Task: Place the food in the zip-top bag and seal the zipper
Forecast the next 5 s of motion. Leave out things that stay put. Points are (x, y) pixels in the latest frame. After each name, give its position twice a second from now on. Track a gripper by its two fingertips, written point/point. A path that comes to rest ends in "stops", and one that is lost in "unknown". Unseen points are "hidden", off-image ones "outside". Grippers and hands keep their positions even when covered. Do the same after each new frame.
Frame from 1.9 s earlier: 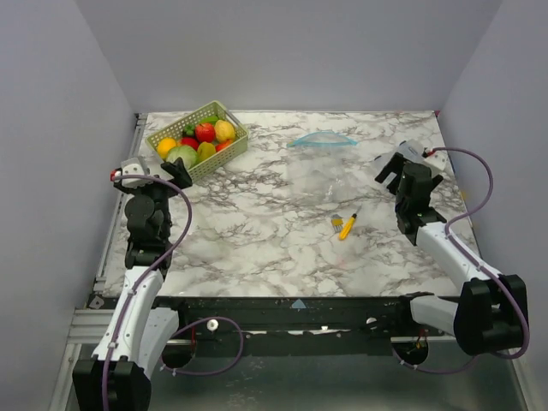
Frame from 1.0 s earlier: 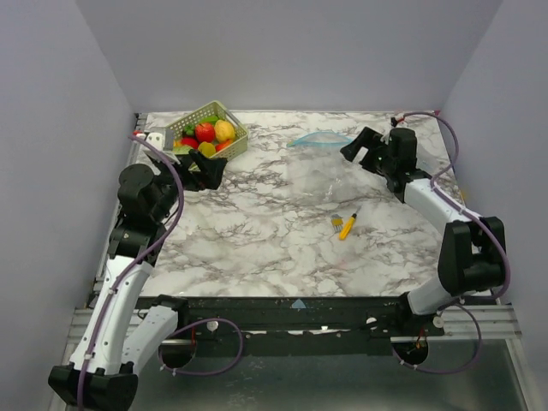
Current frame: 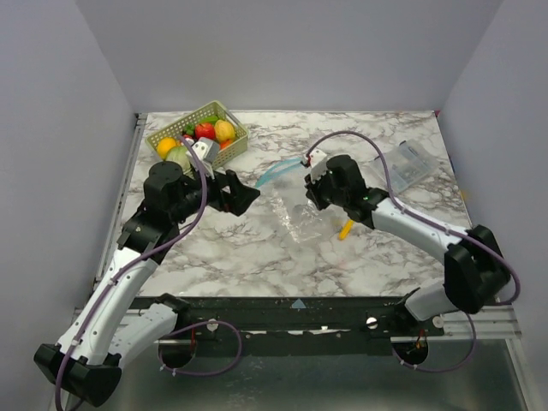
clear zip-top bag with blue zipper: (297, 202) (283, 231) (280, 235) (279, 236) (278, 232) (268, 215) (267, 214) (273, 218) (278, 218) (277, 218) (269, 216)
robot's left gripper: (234, 179)/(260, 191) (241, 184)/(266, 191) (249, 196)/(273, 197) (261, 209)/(277, 207) (271, 204)/(271, 204) (250, 183)/(251, 183) (250, 186)/(250, 186) (256, 193)/(256, 193) (256, 197)/(256, 197) (237, 196)/(257, 188) (232, 207)/(253, 206)
robot's right gripper: (306, 194)/(306, 194) (294, 226)/(294, 226) (291, 232)/(291, 232) (291, 232)/(291, 232) (294, 225)/(301, 217) (293, 191)/(312, 189) (274, 196)/(304, 194) (236, 219)/(267, 214) (253, 211)/(254, 211) (268, 206)/(268, 206) (271, 203)/(272, 203)

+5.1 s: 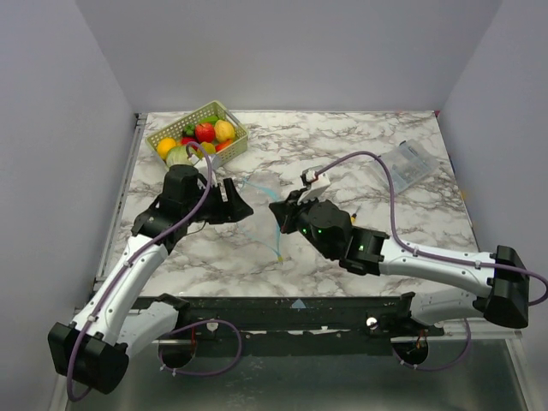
clear zip-top bag with blue zipper: (267, 216) (264, 214) (264, 212) (271, 201) (296, 176) (317, 153) (313, 154) (312, 158) (311, 161) stops
pale green perforated basket: (198, 142) (198, 142) (198, 142) (198, 142) (198, 142) (198, 145) (197, 145) (196, 146) (195, 155) (196, 165) (196, 170)
red tomato: (205, 133) (205, 133) (205, 133) (205, 133) hidden hidden (205, 134) hidden hidden (205, 160) hidden
yellow pear: (224, 131) (224, 131) (224, 131) (224, 131) (224, 131) hidden (225, 133) (225, 135) (225, 145) (226, 158) (226, 163)
green starfruit: (209, 122) (209, 122) (209, 122) (209, 122) hidden hidden hidden hidden hidden (217, 151) (217, 150)
pale green cabbage: (181, 158) (181, 158) (181, 158) (181, 158) (181, 158) (182, 160) (182, 161) (182, 162) (178, 171) (175, 182) (172, 186)
yellow banana bunch: (205, 152) (205, 152) (205, 152) (205, 152) hidden (205, 152) (205, 153) (204, 156) (201, 166) (200, 178) (198, 183)
red-orange mango: (223, 146) (223, 146) (223, 146) (223, 146) hidden (223, 146) (223, 147) (223, 149) (224, 160) (224, 174) (224, 179)
robot's left gripper: (236, 211)/(252, 210) (247, 206)/(248, 206) (246, 205)/(247, 205) (245, 202)/(250, 201) (242, 176)/(266, 172) (214, 134)/(239, 125) (202, 128)/(228, 123) (194, 150)/(219, 146) (189, 177)/(214, 172) (190, 190)/(215, 183) (189, 187)/(214, 182)
robot's right gripper: (271, 203)/(271, 203) (248, 199)/(270, 195) (267, 203)/(279, 200) (287, 186)/(288, 186) (312, 165)/(312, 165) (329, 146)/(329, 146) (327, 148)/(327, 148) (326, 151)/(326, 151) (323, 154)/(323, 154) stops

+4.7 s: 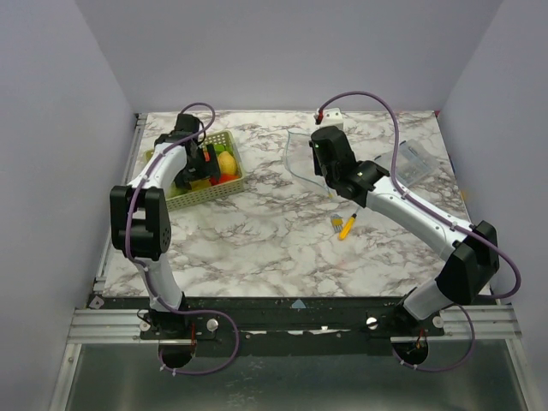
clear zip-top bag with blue zipper: (309, 164) (308, 165) (307, 166) (307, 168) (307, 168) (305, 168) (302, 169) (297, 170) (296, 170) stops
red tomato: (205, 160) hidden hidden (205, 162) (205, 162) (205, 161) (252, 162) (285, 161) (297, 177) (303, 195) (304, 197)
robot's left gripper: (191, 187)/(216, 180) (189, 187)/(210, 184) (193, 186)/(204, 185) (188, 147)/(214, 139) (193, 159)/(215, 153) (195, 161)/(209, 156) (236, 145)/(250, 141) (279, 154)/(288, 152) (274, 155)/(294, 152) (254, 147)/(277, 145) (209, 156)/(230, 139)
robot's right gripper: (323, 155)/(323, 155) (320, 157)/(320, 157) (318, 158)/(318, 158) (317, 158)/(317, 158) (317, 158)/(317, 158) (314, 159)/(314, 159) (309, 161)/(309, 161) (303, 160)/(303, 160) (303, 153)/(303, 153) (305, 158)/(305, 158) (306, 158)/(306, 158)

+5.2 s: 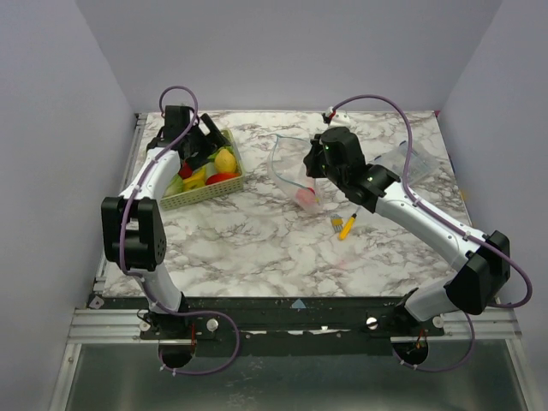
yellow pear: (225, 161) (225, 162) (227, 164) (226, 164) (234, 157) (273, 147) (283, 152) (291, 178) (291, 185) (293, 187) (294, 189)
robot's left gripper: (207, 160)/(228, 143) (210, 169)/(227, 153) (221, 168)/(234, 152) (220, 169)/(233, 154) (231, 158)/(243, 145) (270, 139)/(282, 141) (280, 143)/(296, 142) (273, 141)/(295, 141) (220, 142)/(242, 131) (203, 169)/(218, 147) (177, 152)/(200, 138)

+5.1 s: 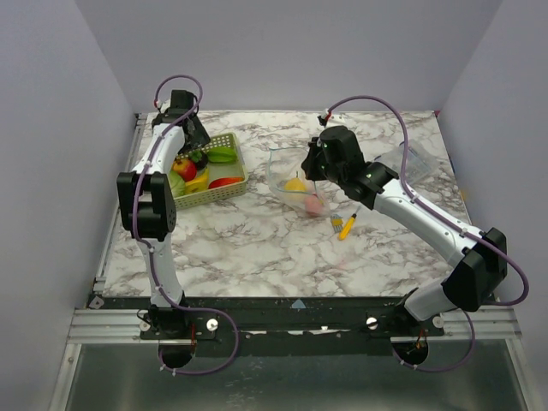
red apple: (184, 170) (185, 170) (187, 172) (192, 170) (205, 156) (271, 151) (281, 174) (291, 198) (293, 203) stops
robot's left gripper: (174, 158)/(199, 146) (164, 165)/(192, 160) (170, 172)/(197, 168) (182, 172)/(202, 168) (191, 153)/(211, 149) (260, 148)/(275, 151) (270, 151)/(290, 156) (244, 144)/(268, 144) (199, 155)/(223, 139) (186, 166)/(200, 143) (194, 173)/(203, 150)

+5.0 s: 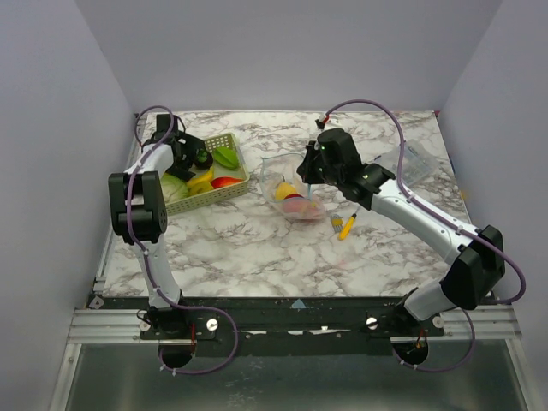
dark mangosteen with green top: (203, 159) (202, 159) (200, 145) (243, 128) (270, 157) (279, 196) stops
robot's left gripper: (193, 173)/(202, 150) (199, 168)/(205, 151) (196, 153)/(203, 138) (239, 135)/(246, 122) (261, 156)/(275, 159) (258, 160)/(283, 164) (211, 153)/(238, 143) (212, 164)/(227, 143) (211, 162)/(222, 138) (216, 165)/(223, 142) (217, 160)/(219, 150)

